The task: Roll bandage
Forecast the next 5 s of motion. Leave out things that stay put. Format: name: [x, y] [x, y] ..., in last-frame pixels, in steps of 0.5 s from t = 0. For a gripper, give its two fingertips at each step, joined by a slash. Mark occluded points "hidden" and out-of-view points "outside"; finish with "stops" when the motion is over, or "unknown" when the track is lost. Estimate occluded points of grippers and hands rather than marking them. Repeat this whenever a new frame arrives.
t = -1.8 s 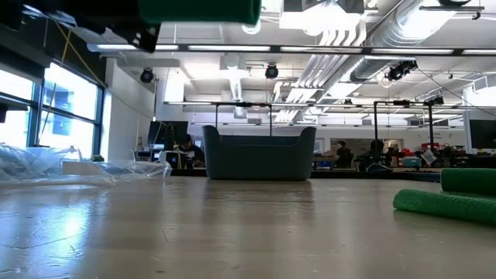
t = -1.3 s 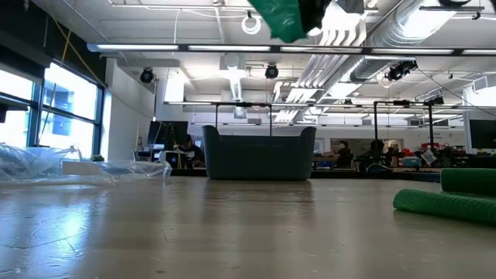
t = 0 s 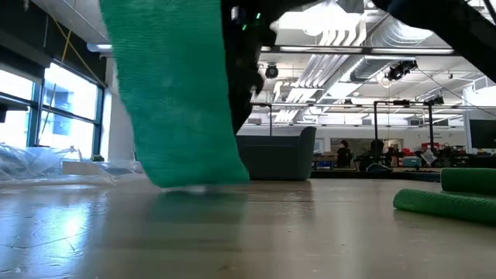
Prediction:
green bandage: [174, 85] [173, 90] [186, 87] [201, 88] [183, 115] [169, 135] [176, 131] [204, 106] [227, 84] [228, 78] [230, 72]
robot's left gripper: outside outside outside outside [193, 63]/[193, 63] [183, 82]/[183, 82] [187, 79]/[187, 79] [181, 36]/[181, 36] [177, 10]/[177, 10] outside outside
robot's right gripper: [214, 156]/[212, 158] [312, 49]/[301, 59] outside outside [246, 79]/[239, 86] [169, 149]/[167, 151] [167, 189]/[165, 190] [208, 184]/[208, 184] [287, 163]/[287, 163] [258, 116]/[258, 116] [272, 138]/[272, 138]

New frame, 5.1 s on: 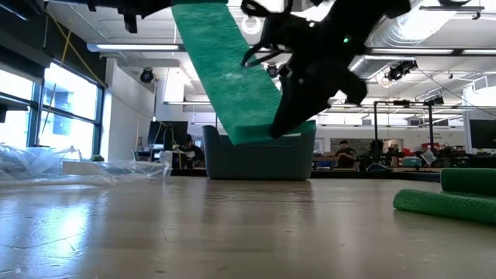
green bandage: [230, 71] [234, 63] [238, 55] [242, 43] [241, 27] [239, 39] [250, 49] [261, 31] [282, 45] [279, 64] [275, 89]
robot's left gripper: outside [180, 53]/[180, 53] [184, 82]/[184, 82] [206, 72]/[206, 72] [208, 45]/[208, 45] [207, 75]/[207, 75] [222, 97]/[222, 96] [229, 22]/[229, 21] outside outside outside
robot's right gripper: [271, 135]/[271, 135] [298, 68]/[298, 68] outside outside outside outside outside [297, 31]/[297, 31] [299, 122]/[299, 122] [300, 126]/[299, 127] [296, 91]/[289, 96]

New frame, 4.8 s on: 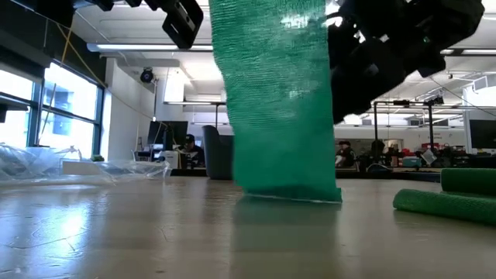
green bandage: [277, 93] [272, 83] [265, 70] [265, 72] [266, 72] [281, 63] [302, 60] [321, 62] [264, 57] [257, 59] [282, 59]
robot's right gripper: [294, 123]/[290, 127] outside outside outside outside outside outside outside outside outside outside

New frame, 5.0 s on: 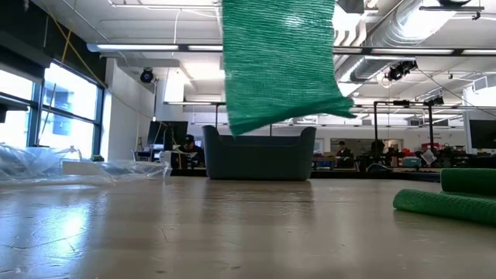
green bandage: [282, 59] [282, 60] [283, 60] [291, 59] [302, 58] [283, 59] [280, 65] [276, 66] [263, 62] [250, 71] [235, 132]
robot's left gripper: outside outside outside outside outside outside outside outside outside outside [224, 77]/[224, 77]
robot's right gripper: outside outside outside outside outside outside outside outside outside/[327, 7] outside/[339, 3] [322, 32]/[309, 49]

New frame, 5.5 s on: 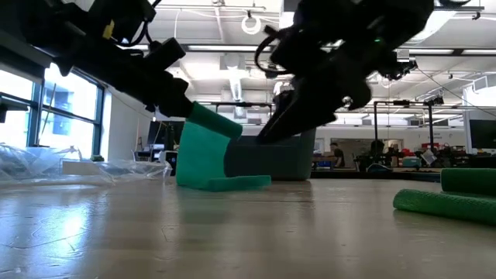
green bandage: [211, 149] [212, 150] [225, 141] [244, 129] [254, 139] [226, 158] [200, 159] [196, 159] [208, 164] [202, 164] [192, 162]
robot's left gripper: [202, 115]/[202, 115] [203, 117]/[204, 117] [188, 124]/[188, 124] [177, 130]/[177, 131] [183, 138]/[183, 138] [184, 134]/[185, 135] [184, 134]/[184, 135] [185, 133]/[186, 133] [172, 139]/[173, 139] [169, 141]/[169, 142] [179, 135]/[179, 136]
robot's right gripper: [262, 141]/[255, 142] [236, 186]/[230, 181] [263, 176]/[263, 176] [311, 106]/[310, 106] [300, 135]/[300, 135] [281, 178]/[277, 176] [278, 162]/[269, 161] [229, 150]/[229, 150] [248, 194]/[248, 194] [266, 190]/[266, 190] [250, 178]/[250, 178]

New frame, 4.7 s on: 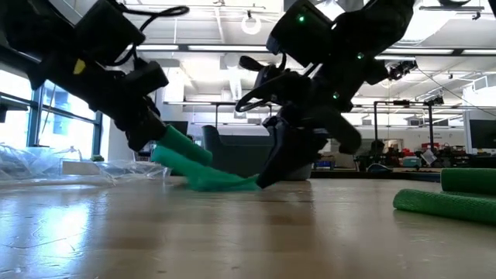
green bandage: [192, 162] [191, 162] [191, 161] [194, 162] [216, 144] [235, 101] [246, 71] [250, 48] [256, 45] [261, 62] [255, 64]
robot's left gripper: [175, 137]/[175, 137] [179, 135]/[179, 135] [179, 135]/[179, 136] [178, 137]/[178, 137] [165, 143]/[166, 144] [170, 144]/[170, 145] [203, 123]/[203, 123] [226, 63]/[225, 62] [227, 34]/[227, 34] [226, 5]/[226, 3] outside
robot's right gripper: [257, 184]/[257, 184] [244, 172]/[242, 171] [235, 188]/[229, 184] [237, 193]/[236, 193] [264, 127]/[264, 127] [299, 44]/[299, 44] outside [285, 25]/[285, 25] [287, 89]/[287, 89] [267, 143]/[267, 143] [277, 111]/[272, 120]

